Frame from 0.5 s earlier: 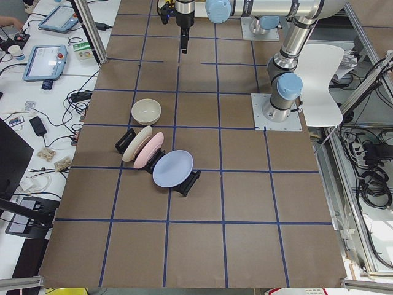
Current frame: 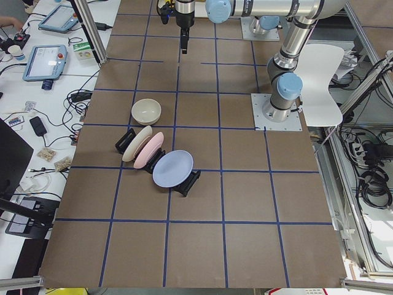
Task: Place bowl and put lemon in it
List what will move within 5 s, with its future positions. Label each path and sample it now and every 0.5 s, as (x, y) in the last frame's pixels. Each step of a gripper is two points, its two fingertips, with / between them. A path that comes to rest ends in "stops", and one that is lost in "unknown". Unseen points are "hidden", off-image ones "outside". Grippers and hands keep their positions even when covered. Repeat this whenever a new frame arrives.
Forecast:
cream bowl: (146, 111) (146, 111) (146, 111) (146, 111) (146, 111) (147, 109) (151, 92) (155, 75) (162, 61) (169, 57) (172, 56)
left gripper: (184, 53)/(184, 50) (169, 76)/(170, 71) (153, 98)/(155, 92) (138, 120)/(141, 113) (141, 122)/(143, 117) (144, 123)/(145, 118) (148, 105)/(149, 101) (152, 87)/(153, 84) (160, 72)/(161, 69) (168, 67)/(168, 64) (171, 67)/(171, 63)

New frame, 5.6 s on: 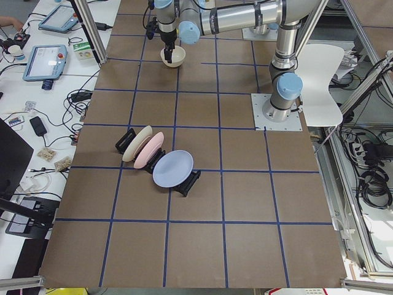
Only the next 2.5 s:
left gripper: (168, 63)/(170, 57) (171, 57)/(172, 53) (174, 52)/(174, 48) (176, 48)/(176, 44) stops

